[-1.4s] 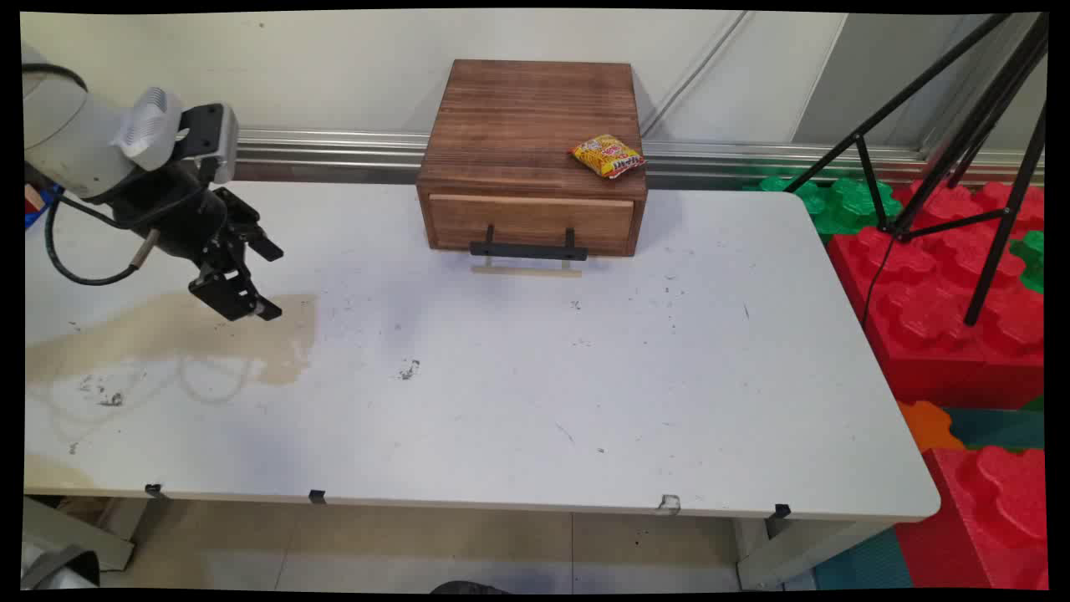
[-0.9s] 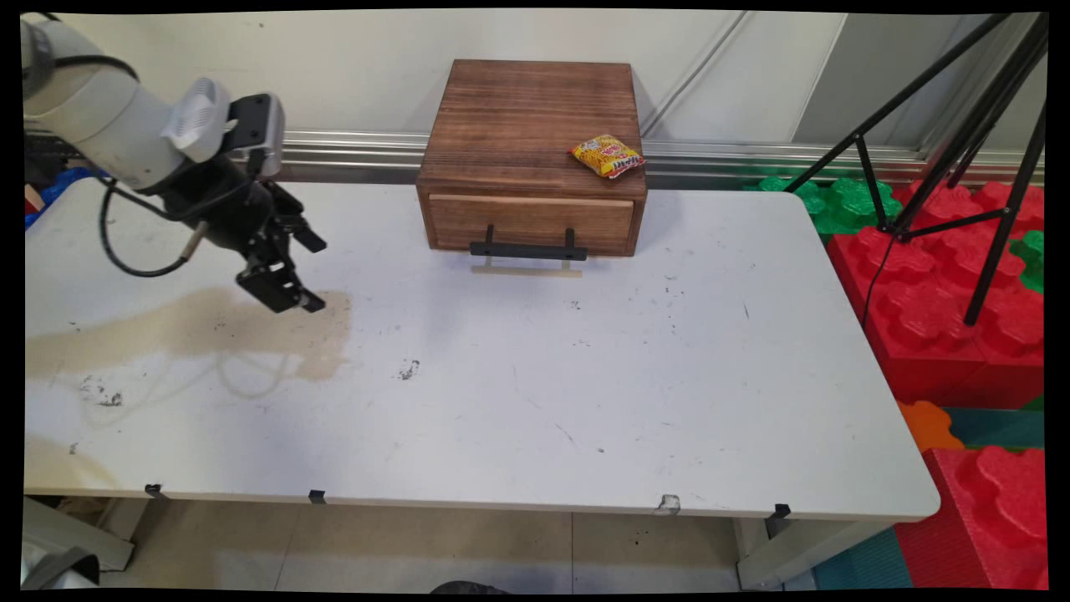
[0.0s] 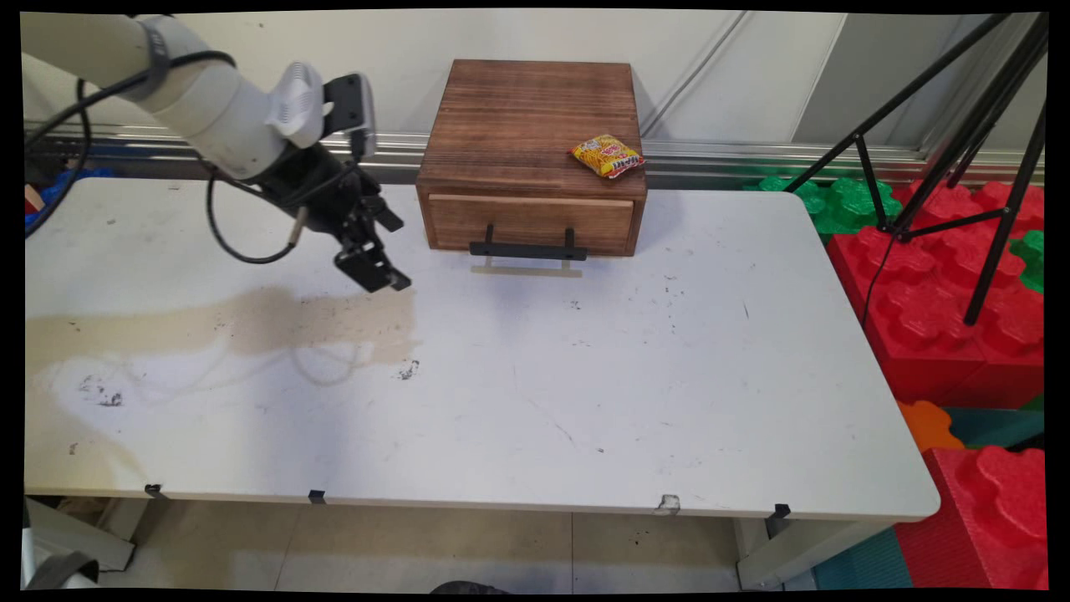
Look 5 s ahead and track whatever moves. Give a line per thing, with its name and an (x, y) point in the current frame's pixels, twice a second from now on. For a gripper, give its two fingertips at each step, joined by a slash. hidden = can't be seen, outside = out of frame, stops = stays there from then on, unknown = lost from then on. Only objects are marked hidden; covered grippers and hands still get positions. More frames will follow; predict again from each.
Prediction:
wooden drawer with black handle: (533, 182) (533, 182) (533, 182) (533, 182) (533, 182) (533, 182) (533, 182) (533, 190) (533, 201) (532, 213) (532, 225)
robot gripper: (406, 284)/(400, 226) (453, 265)/(442, 208) (487, 264)/(474, 206) (509, 273)/(496, 213) (530, 283)/(517, 222) (534, 293)/(521, 233) (538, 303)/(526, 243) (533, 315)/(521, 255) (523, 330)/(513, 270) (509, 346)/(501, 285) (500, 363)/(492, 301)

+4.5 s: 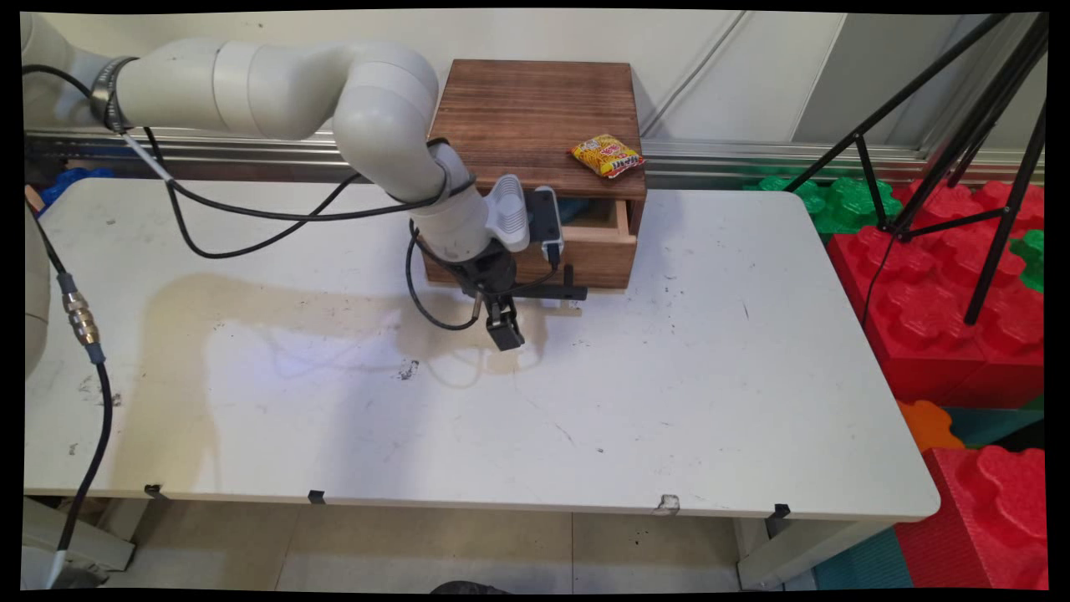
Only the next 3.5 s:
wooden drawer with black handle: (532, 212) (532, 224) (532, 235) (532, 246) (530, 256) (530, 265) (530, 275) (530, 283)
blue packet: (560, 206) (560, 217) (560, 228) (560, 240) (560, 247) (559, 256) (559, 265) (558, 273)
green and orange snack bag: hidden hidden hidden (510, 213) (508, 219) (505, 226) (502, 233) (500, 239)
robot gripper: (510, 344)/(502, 284) (501, 362)/(493, 300) (492, 379)/(484, 315) (483, 396)/(476, 330) (476, 410)/(470, 343) (471, 423)/(465, 355) (466, 437)/(460, 368) (461, 448)/(456, 378)

